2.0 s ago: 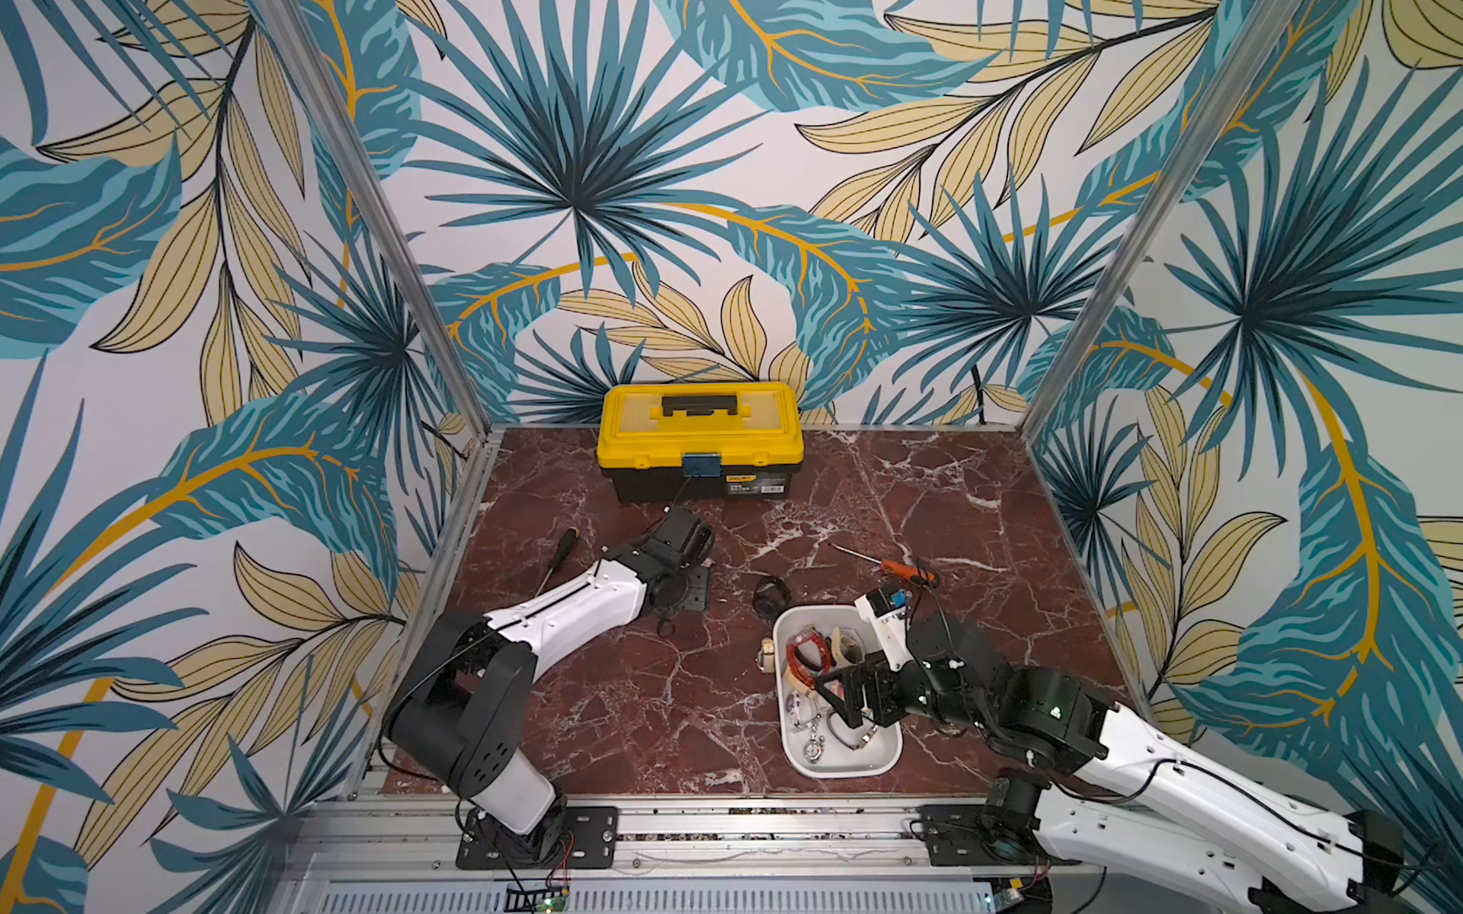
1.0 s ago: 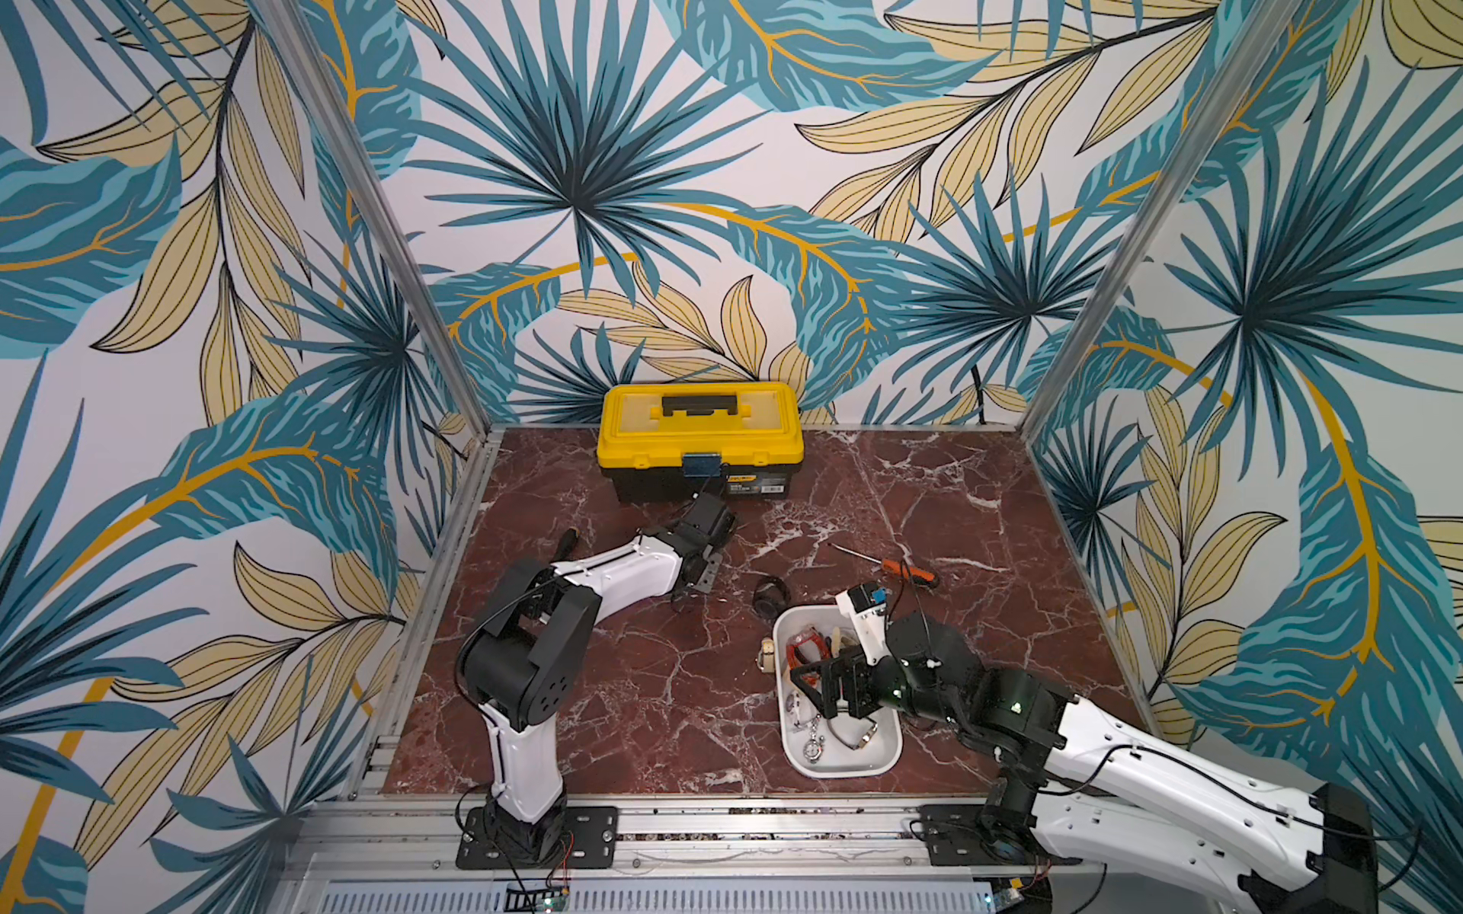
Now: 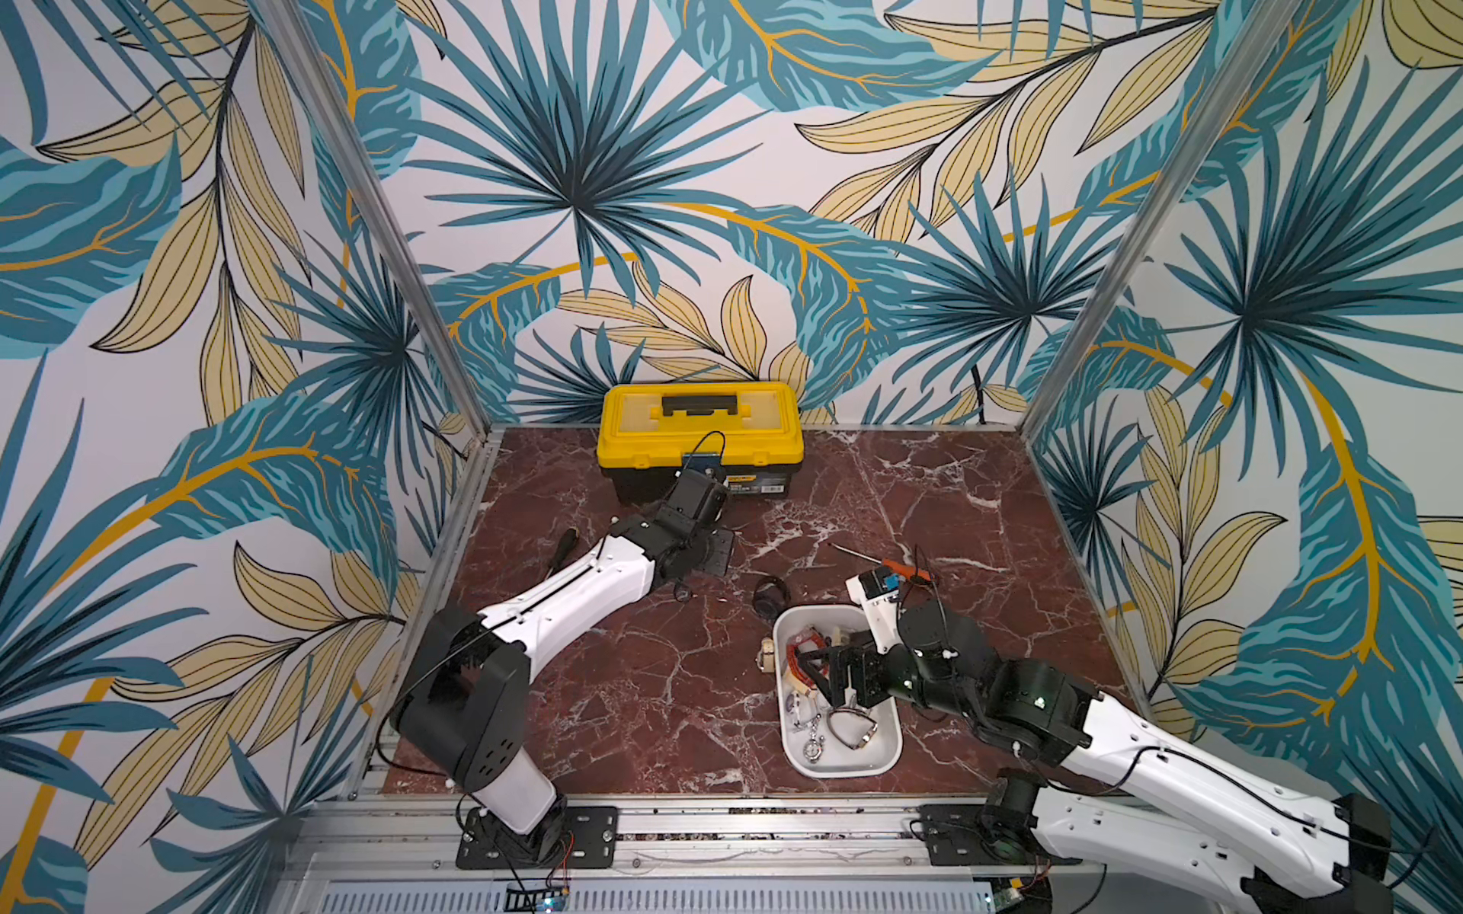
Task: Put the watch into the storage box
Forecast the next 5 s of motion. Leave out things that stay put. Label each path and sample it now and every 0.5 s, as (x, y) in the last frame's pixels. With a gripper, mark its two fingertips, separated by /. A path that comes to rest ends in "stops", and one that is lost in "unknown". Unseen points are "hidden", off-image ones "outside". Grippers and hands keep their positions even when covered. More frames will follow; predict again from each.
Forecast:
robot's left gripper: (712, 542)/(715, 543) (789, 608)/(791, 608) (836, 684)/(839, 685) (825, 699)/(827, 700) (823, 701)/(825, 701) (816, 710)/(834, 714) (793, 666)/(831, 676) (666, 594)/(730, 615) (630, 608)/(695, 630) (619, 610)/(687, 631) (631, 615)/(696, 642)
robot's right gripper: (800, 659)/(849, 640) (839, 664)/(888, 642) (849, 698)/(894, 670) (865, 733)/(908, 698) (875, 732)/(922, 700) (875, 731)/(922, 698) (871, 721)/(922, 691) (793, 656)/(850, 634) (740, 597)/(786, 570) (755, 605)/(787, 581) (757, 611)/(786, 589)

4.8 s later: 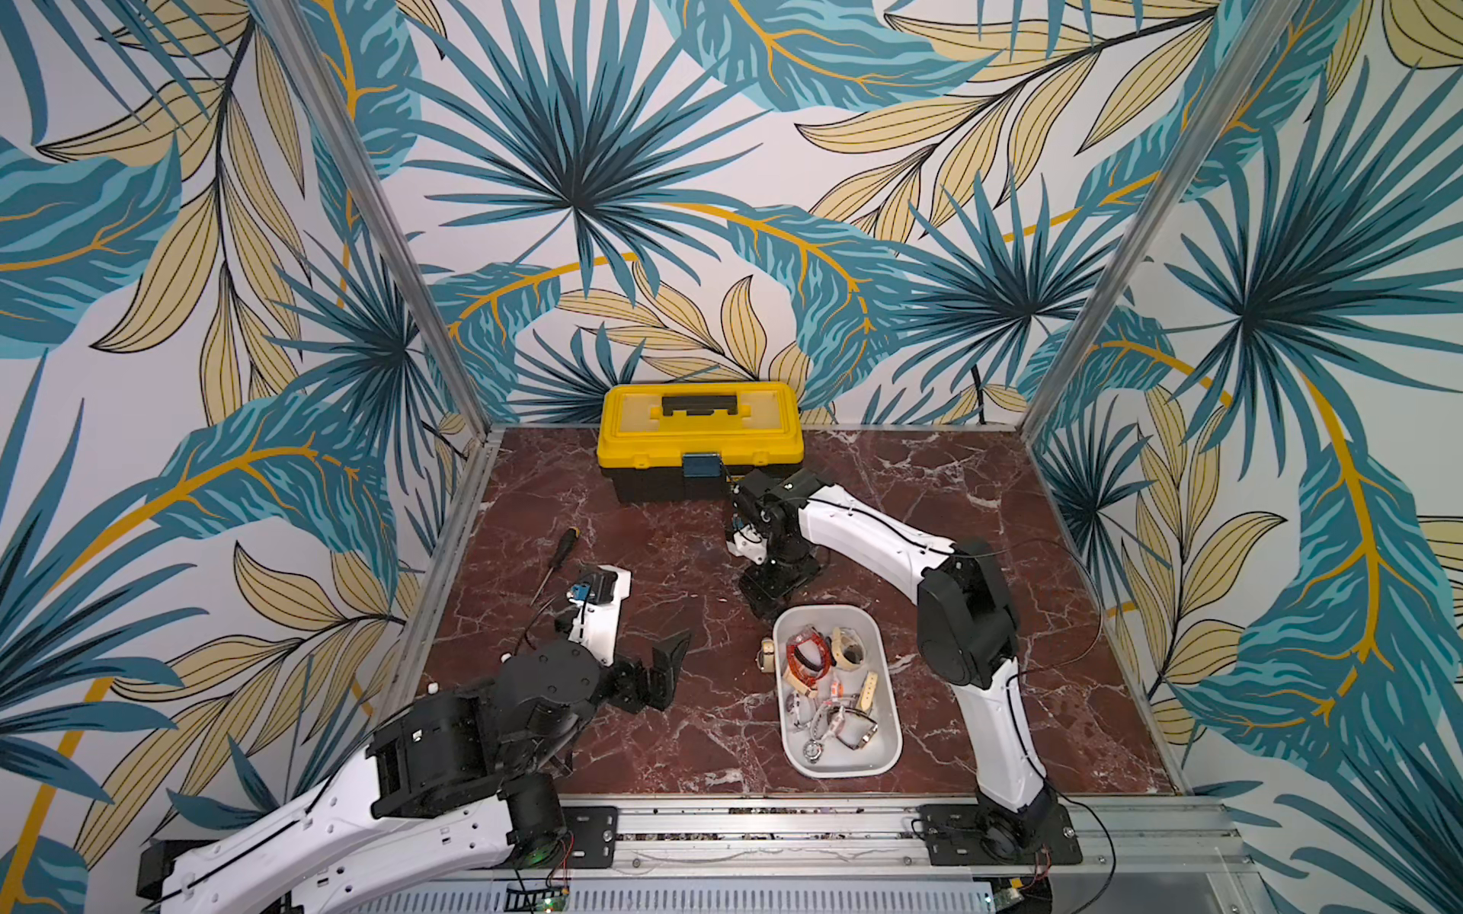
black watch: (770, 599) (770, 599) (770, 599) (772, 599) (773, 599) (773, 599) (774, 594) (775, 588) (778, 560) (803, 608) (820, 677)
robot's right gripper: (758, 615)/(788, 591) (758, 614)/(783, 592) (762, 608)/(776, 596) (757, 601)/(769, 592) (747, 580)/(765, 568) (760, 602)/(785, 580) (761, 603)/(776, 588) (767, 598)/(773, 593) (759, 562)/(766, 557) (797, 615)/(805, 611) (807, 680)/(816, 679)

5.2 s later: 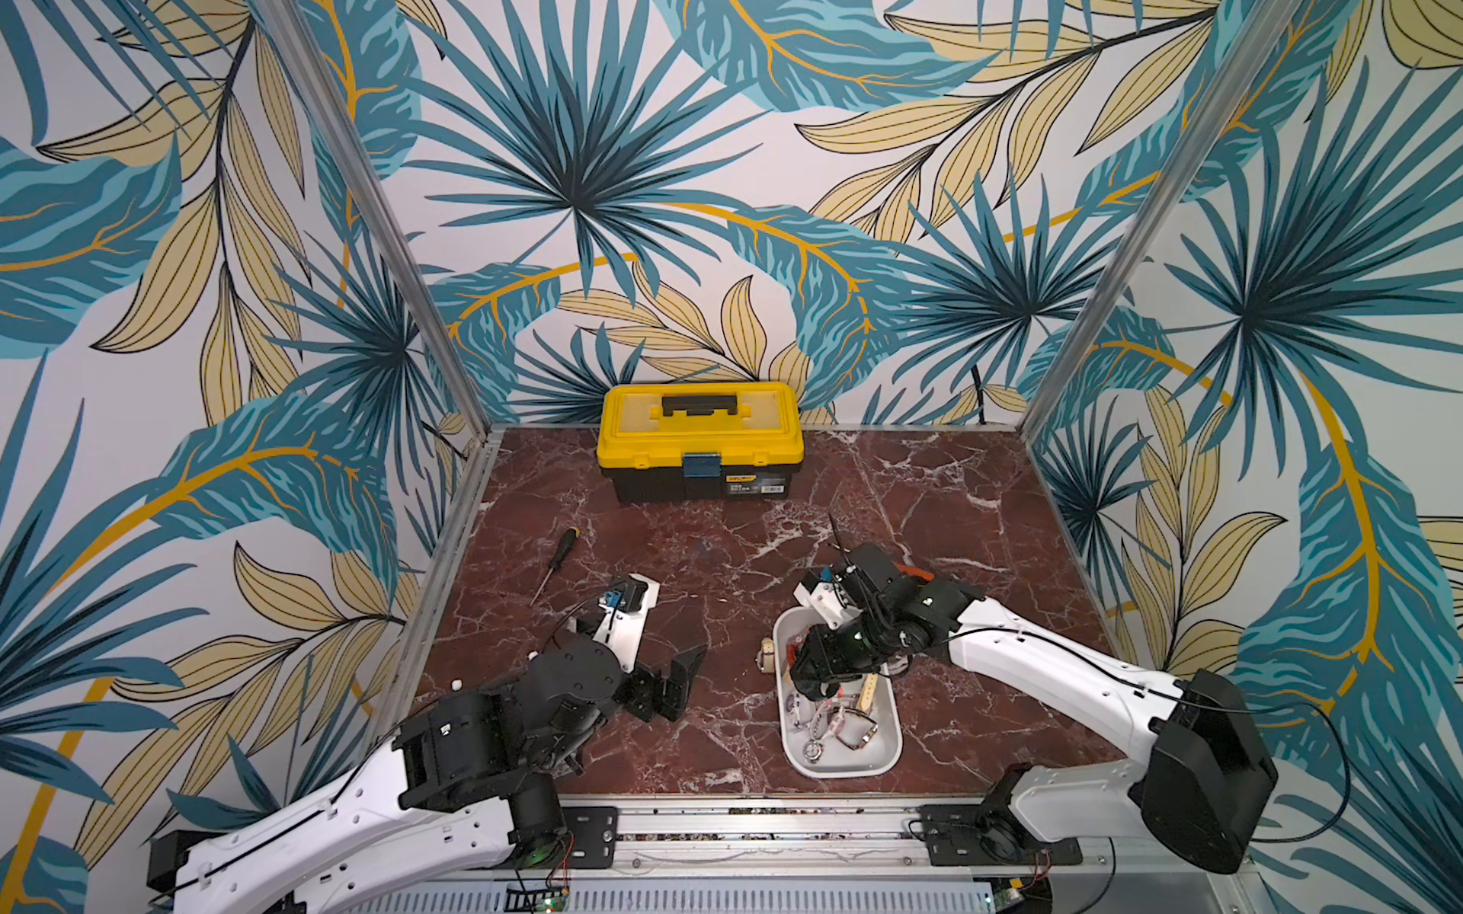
robot's left gripper: (641, 618)/(705, 650) (640, 622)/(704, 652) (640, 622)/(704, 653) (641, 623)/(704, 653) (642, 624)/(706, 654) (643, 625)/(706, 655) (643, 628)/(706, 658) (643, 629)/(706, 658) (643, 629)/(706, 657) (652, 634)/(715, 662) (680, 640)/(741, 664)
robot's right gripper: (792, 675)/(801, 675) (787, 693)/(797, 693) (784, 693)/(797, 693) (794, 691)/(811, 689) (809, 688)/(827, 686) (821, 691)/(836, 690) (820, 696)/(829, 695) (815, 695)/(820, 694) (811, 688)/(825, 686) (815, 673)/(843, 668) (824, 649)/(875, 645)

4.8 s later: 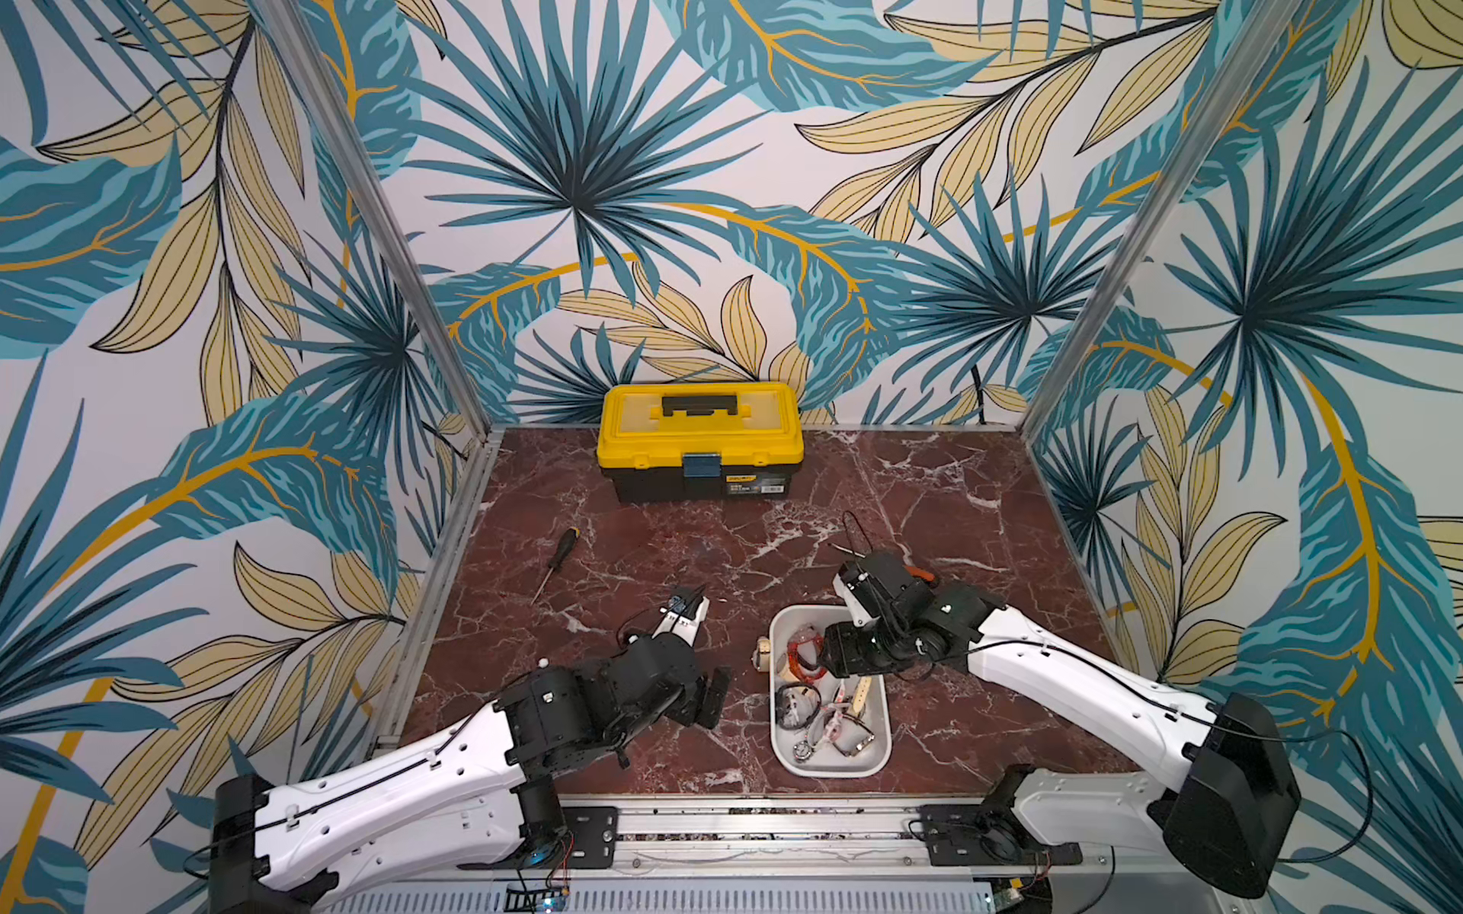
robot's left gripper: (668, 643)/(730, 671) (715, 638)/(758, 648) (744, 643)/(766, 637) (759, 646)/(772, 639) (766, 648)/(768, 647) (769, 643)/(772, 643) (816, 718)/(819, 721) (856, 742)/(859, 746) (866, 750)/(869, 753) (864, 751)/(887, 770) (858, 730)/(894, 758)
robot's right gripper: (821, 660)/(854, 657) (844, 650)/(899, 646) (853, 667)/(911, 662) (852, 673)/(904, 663) (849, 675)/(903, 665) (856, 672)/(912, 663) (902, 667)/(964, 673) (919, 675)/(981, 685) stops

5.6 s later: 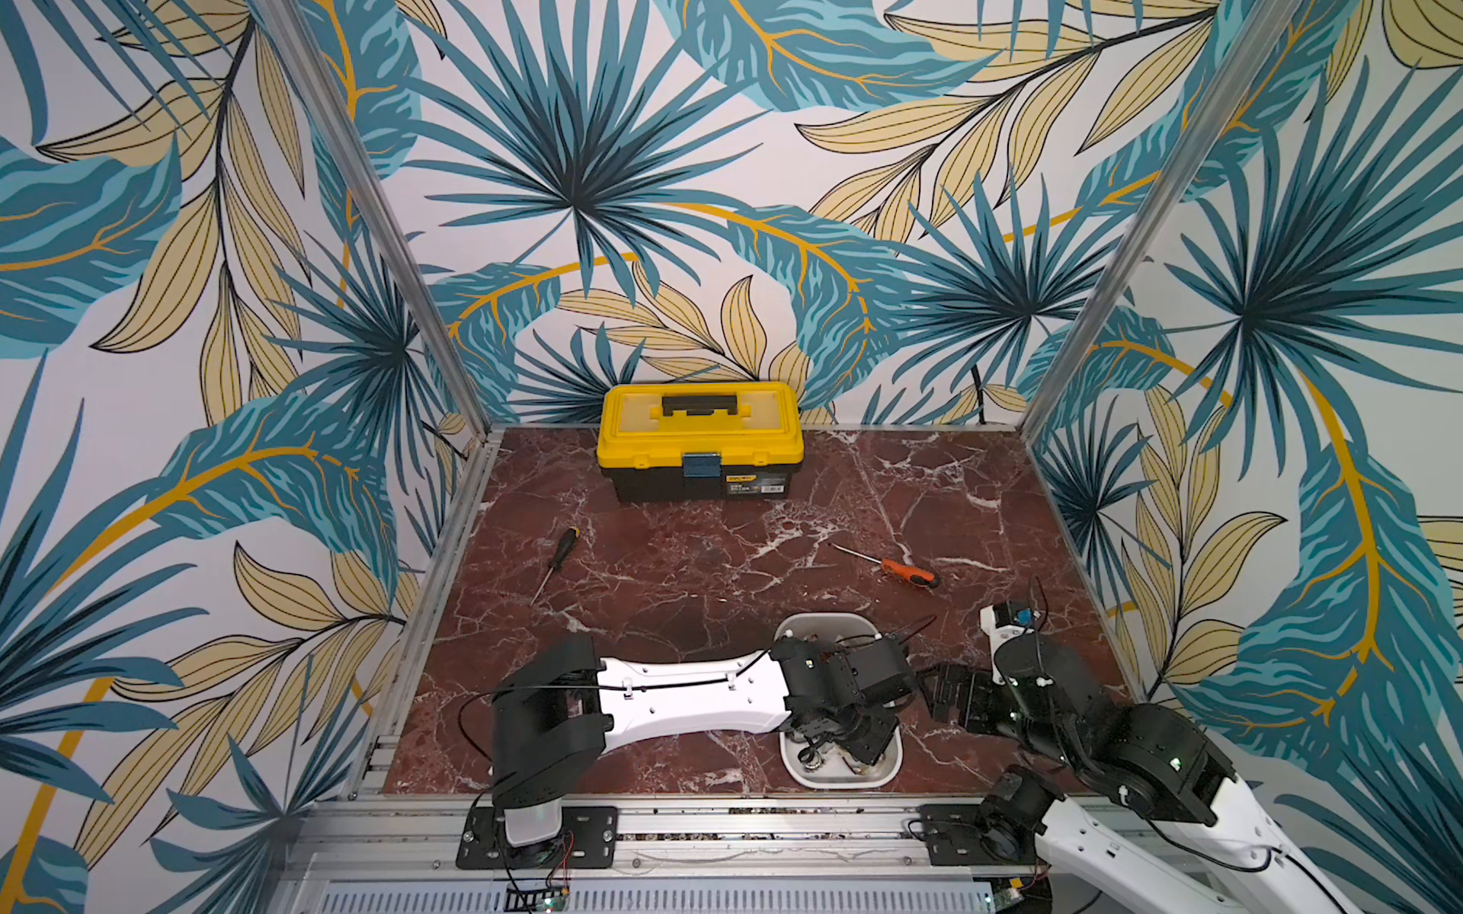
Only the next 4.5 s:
robot's left gripper: (863, 726)/(884, 741) (857, 731)/(867, 739) (843, 720)/(866, 738) (834, 696)/(870, 722) (695, 568)/(759, 579) (544, 553)/(607, 534) (515, 554)/(579, 535) (524, 543)/(588, 535) stops
robot's right gripper: (918, 676)/(980, 686) (918, 676)/(980, 686) (917, 676)/(979, 686) (914, 678)/(976, 687) (900, 644)/(965, 656) (949, 581)/(1006, 613) (946, 552)/(998, 580) (955, 567)/(1013, 588) (932, 548)/(990, 560) (933, 544)/(991, 557)

